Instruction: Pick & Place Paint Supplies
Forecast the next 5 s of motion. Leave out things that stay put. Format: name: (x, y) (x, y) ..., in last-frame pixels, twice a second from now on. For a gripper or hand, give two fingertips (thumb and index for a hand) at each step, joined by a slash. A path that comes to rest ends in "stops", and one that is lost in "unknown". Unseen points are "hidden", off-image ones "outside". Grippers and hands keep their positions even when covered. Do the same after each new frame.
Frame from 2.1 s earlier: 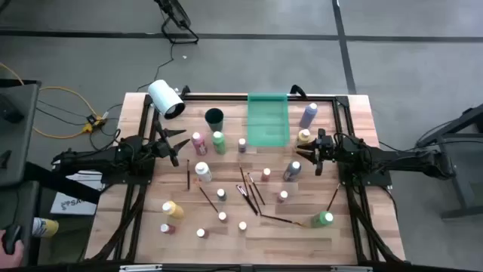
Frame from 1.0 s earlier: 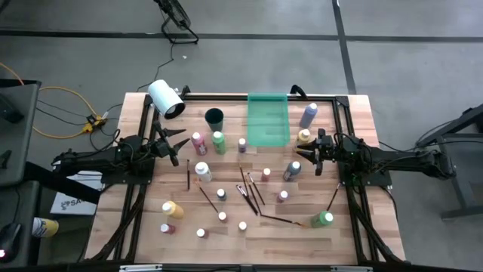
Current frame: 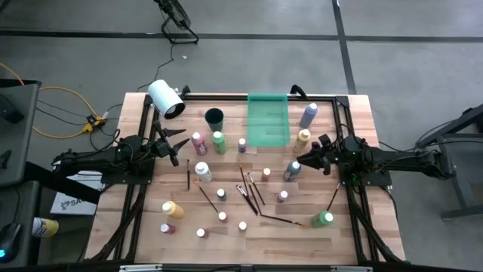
blue paint bottle: (309, 116) (309, 116) (309, 116) (309, 116) (309, 116) (309, 116) (309, 116) (309, 116) (303, 111) (288, 100) (273, 92)
robot's right gripper: (297, 161)/(296, 159) (308, 142)/(308, 139) (313, 128)/(316, 126) (321, 110)/(329, 109) (306, 106)/(319, 109) (302, 105)/(315, 106) (306, 106)/(316, 107) (309, 107)/(314, 107) (309, 106)/(314, 106) (303, 87)/(308, 86) (271, 84)/(275, 81)

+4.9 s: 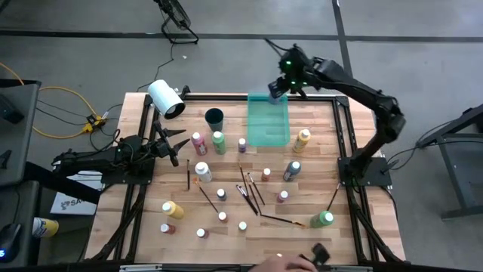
blue paint bottle: (275, 91) (265, 94) (258, 96) stops
hand on the left: (300, 270)/(316, 269) (276, 270)/(294, 260) (261, 269)/(278, 255) (258, 269)/(274, 253) (259, 269)/(276, 253) (263, 270)/(281, 256) outside outside outside outside outside
robot's right gripper: (276, 84)/(280, 82) (260, 86)/(264, 83) (256, 88)/(260, 86) (255, 88)/(259, 86) (252, 89)/(259, 86) (266, 94)/(278, 90) (295, 123)/(308, 119) (298, 134)/(311, 130) (300, 135)/(310, 131) stops

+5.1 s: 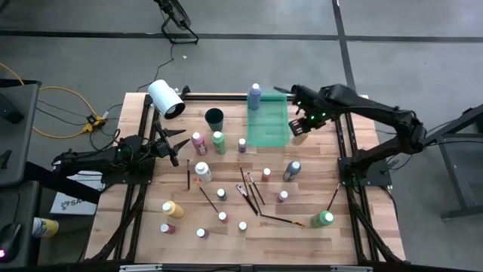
yellow paint bottle: (302, 134) (291, 122) (279, 110) (268, 98) stops
hand on the left: outside outside outside (263, 249)/(278, 231) (267, 250)/(282, 232) (271, 251)/(285, 233) (275, 270)/(293, 253) outside outside outside outside
robot's right gripper: (304, 129)/(309, 126) (292, 106)/(297, 104) (273, 98)/(278, 95) (267, 92)/(272, 91) (266, 90)/(271, 89) (264, 86)/(269, 85) (275, 91)/(285, 87) (296, 136)/(305, 129) (295, 162)/(304, 154) (291, 169)/(299, 162) (294, 169)/(299, 165)

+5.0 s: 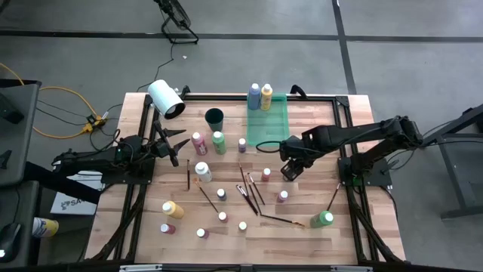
dark teal paint bottle: (292, 171) (296, 161) (287, 129) (280, 111) (277, 102) (278, 99) stops
hand on the left: outside outside outside outside (273, 246)/(286, 230) (274, 243)/(287, 227) (275, 241)/(288, 224) (280, 254)/(294, 240) (284, 270)/(300, 260) outside outside
robot's right gripper: (294, 169)/(299, 165) (302, 161)/(306, 157) (292, 123)/(297, 119) (281, 101)/(285, 98) (278, 96)/(282, 94) (276, 92)/(280, 89) (275, 91)/(281, 86) (275, 89)/(284, 82) (290, 116)/(299, 107) (306, 159)/(316, 151) (316, 191)/(330, 188)

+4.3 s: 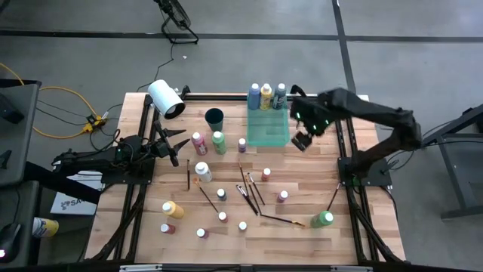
green paint bottle: (321, 220) (321, 220) (321, 220) (321, 220) hidden hidden hidden hidden (305, 149) (295, 132) (286, 115)
robot's right gripper: (301, 143)/(311, 134) (312, 180)/(325, 174) (321, 204)/(337, 204) (323, 217)/(339, 217) (322, 217)/(335, 217) (326, 218)/(333, 218) (321, 213)/(327, 214) (324, 185)/(331, 185) (314, 145)/(320, 143) (293, 116)/(297, 113) (282, 113)/(286, 110)

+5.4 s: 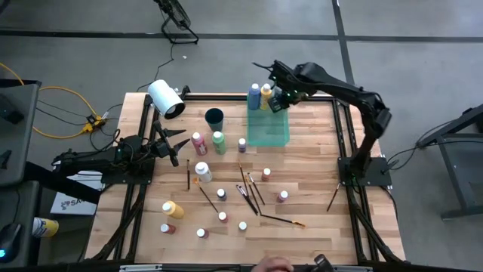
hand on the left: (278, 270)/(293, 268) (276, 266)/(288, 256) (274, 261)/(282, 243) (275, 262)/(282, 241) (278, 270)/(285, 249) outside outside outside outside outside outside
robot's right gripper: (283, 104)/(288, 102) (281, 104)/(286, 102) (280, 101)/(285, 98) (276, 101)/(285, 96) (279, 106)/(292, 99) (280, 145)/(289, 135) (282, 179)/(295, 172) (279, 192)/(293, 189) (278, 198)/(292, 194) (281, 196)/(288, 194) (285, 187)/(290, 185)

